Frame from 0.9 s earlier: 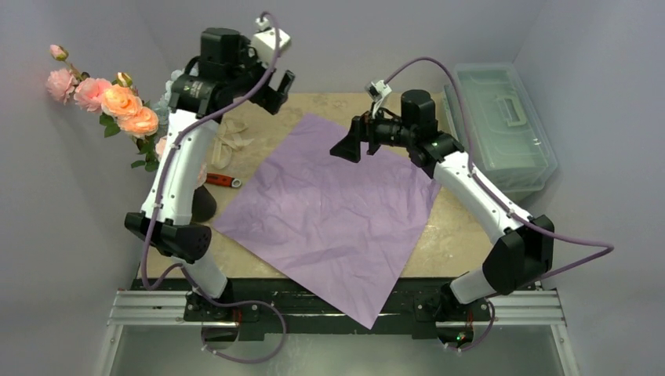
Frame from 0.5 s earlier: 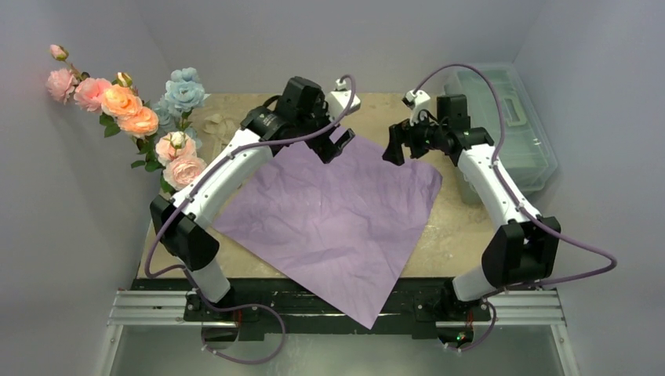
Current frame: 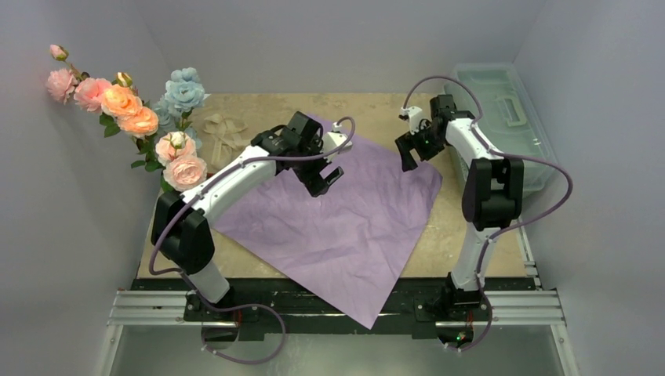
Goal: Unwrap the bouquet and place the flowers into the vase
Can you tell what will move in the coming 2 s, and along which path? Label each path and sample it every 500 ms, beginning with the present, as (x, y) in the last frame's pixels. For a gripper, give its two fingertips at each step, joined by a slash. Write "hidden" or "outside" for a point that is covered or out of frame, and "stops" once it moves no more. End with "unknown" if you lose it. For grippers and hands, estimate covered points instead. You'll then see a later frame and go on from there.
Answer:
purple wrapping paper: (336, 212) (337, 209) (339, 207) (348, 200) (350, 198)
robot's left gripper: (310, 166)/(326, 192) (307, 172)/(323, 197) (306, 168)/(324, 192) (302, 145)/(324, 165) (295, 124)/(321, 143)
robot's right gripper: (404, 169)/(422, 157) (408, 173)/(417, 166) (411, 153)/(412, 153) (402, 138)/(421, 130) (403, 98)/(428, 87)

